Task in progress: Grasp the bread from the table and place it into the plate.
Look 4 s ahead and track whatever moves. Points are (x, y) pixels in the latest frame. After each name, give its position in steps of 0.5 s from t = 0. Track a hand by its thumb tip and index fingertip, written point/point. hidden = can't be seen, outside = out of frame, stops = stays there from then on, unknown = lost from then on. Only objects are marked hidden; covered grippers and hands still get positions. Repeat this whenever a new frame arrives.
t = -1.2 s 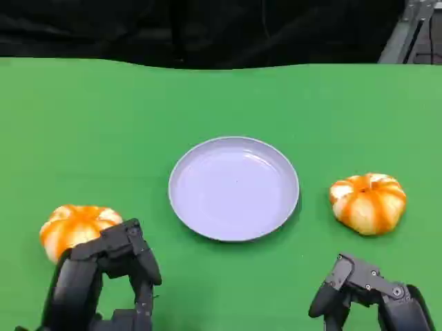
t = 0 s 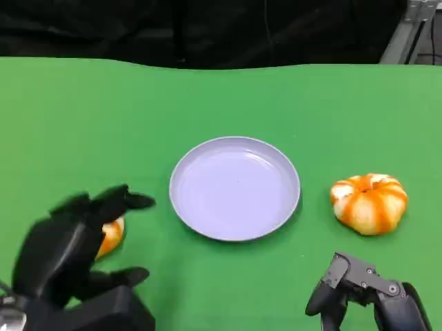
orange striped bread: (82, 234) (82, 234) (97, 222) (128, 209) (170, 206) (211, 204) (236, 202) stops
hand on the left: (146, 273)/(153, 202) (103, 274)/(115, 213) (100, 256)/(116, 207) (131, 235)/(149, 190) (172, 227)/(192, 173) (213, 219)/(235, 156) (225, 227)/(247, 167) (192, 259)/(211, 219) (166, 284)/(182, 261)

